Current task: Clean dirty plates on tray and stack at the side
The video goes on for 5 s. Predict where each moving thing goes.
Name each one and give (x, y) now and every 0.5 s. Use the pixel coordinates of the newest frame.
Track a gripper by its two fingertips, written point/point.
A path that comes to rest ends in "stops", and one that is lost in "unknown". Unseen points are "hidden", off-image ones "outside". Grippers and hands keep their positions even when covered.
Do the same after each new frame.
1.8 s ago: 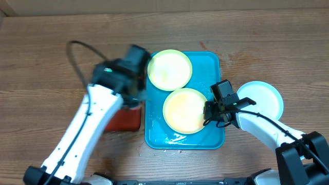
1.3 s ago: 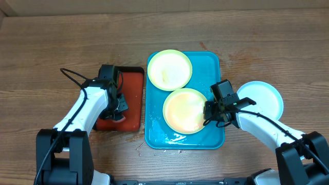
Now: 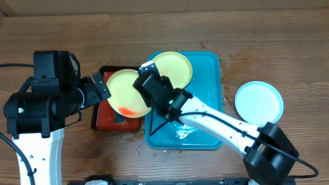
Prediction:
yellow plate: (129, 94) (120, 85) (116, 78) (120, 73) (121, 72) (121, 72) (121, 74) (120, 78) (121, 75) (130, 71) (173, 68)
robot's right gripper: (153, 84)/(153, 84) (145, 80)/(145, 79) (142, 74)/(142, 74) (146, 70)/(146, 70) (146, 70)/(146, 70) (146, 70)/(146, 70) (147, 71)/(147, 71) (149, 73)/(149, 73) (146, 76)/(146, 76) (151, 75)/(151, 75) (200, 60)/(200, 60)

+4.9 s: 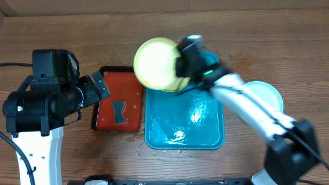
yellow plate: (159, 64) (228, 85) (257, 99) (258, 103) stops
yellow plate: (170, 71) (170, 71) (170, 71) (170, 71) (170, 71) (170, 71) (172, 71) (173, 71) (185, 79) (190, 97) (188, 104)
robot's left gripper: (75, 100)/(104, 86) (75, 100)/(104, 85) (75, 100)/(104, 85) (75, 100)/(104, 85) (75, 100)/(104, 85) (75, 100)/(104, 85) (75, 100)/(104, 85) (75, 100)/(104, 85) (75, 100)/(104, 85) (75, 97)/(104, 82) (85, 96)/(110, 85)
robot's right gripper: (185, 63)/(185, 63) (271, 95)/(271, 95) (270, 117)/(273, 120) (257, 88)/(262, 90) (236, 97)/(237, 97) (198, 70)/(210, 69) (190, 64)/(203, 62) (195, 72)/(195, 72) (210, 75)/(210, 75) (213, 98)/(213, 98) (208, 110)/(213, 111)

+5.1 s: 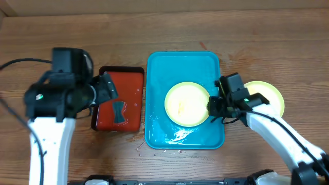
dark green and red sponge: (119, 112) (119, 112) (119, 112) (120, 108) (118, 112) (119, 113) (119, 114) (119, 110) (118, 105) (121, 88) (153, 78)
robot's left gripper: (90, 98)/(114, 88) (111, 113)/(118, 111) (120, 111)/(120, 111) (114, 114)/(125, 110) (123, 120)/(123, 120) (115, 108)/(125, 105) (120, 118)/(120, 118) (116, 97)/(116, 97) (117, 115)/(117, 115) (113, 88)/(113, 88) (147, 76)/(147, 76)
robot's right gripper: (208, 108)/(214, 108) (208, 105)/(216, 105) (208, 105)/(216, 105) (208, 105)/(216, 105) (209, 105)/(216, 105) (209, 105)/(216, 105) (211, 104)/(218, 104) (215, 102)/(223, 103) (209, 104)/(218, 105) (206, 102)/(210, 102) (207, 103)/(207, 103)

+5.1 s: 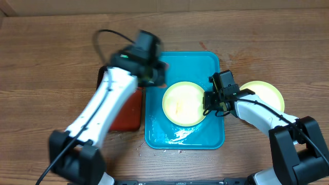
dark green and red sponge: (160, 76) (175, 103) (179, 98) (182, 107) (174, 108) (167, 98) (185, 102) (182, 105) (162, 103) (134, 95) (121, 103)
robot's left gripper: (161, 80)/(161, 80) (172, 102)/(173, 102) (183, 99)/(183, 99) (191, 113)/(192, 113) (168, 112)/(168, 112) (162, 99)/(162, 99) (194, 99)/(194, 99) (179, 110)/(179, 110) (162, 101)/(162, 101) (131, 93)/(131, 92) (117, 108)/(120, 107)

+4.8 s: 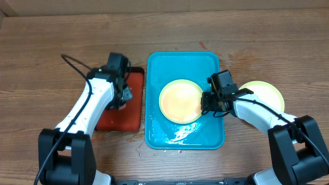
yellow plate: (182, 101) (186, 103) (156, 89) (127, 80) (113, 79) (116, 77) (119, 76) (121, 71) (122, 69) stops
robot's left gripper: (117, 102)/(117, 102) (110, 108)/(126, 103) (76, 94)/(103, 78) (69, 102)/(98, 85) stops
robot's right gripper: (205, 105)/(205, 105) (210, 111)/(210, 111) (182, 73)/(182, 73) (152, 75)/(152, 75) (143, 73)/(143, 73) (144, 71)/(144, 71) (146, 71)/(146, 71) (148, 70)/(148, 70) stops

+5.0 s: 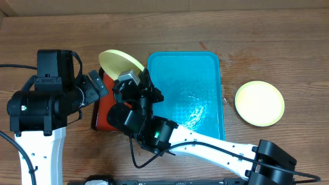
yellow plate: (122, 69) (122, 69) (122, 69) (122, 69) (131, 70) (186, 69) (252, 66) (257, 90) (259, 103) stops
robot's right gripper: (149, 71)/(149, 71) (149, 71)/(149, 71) (149, 71)/(149, 71) (149, 71)/(149, 71) (158, 69)/(158, 69) (171, 68)/(171, 68) (274, 86)/(274, 87) (279, 113)/(280, 115) (261, 91)/(270, 98) (215, 102)/(237, 96) (214, 101)/(236, 97)

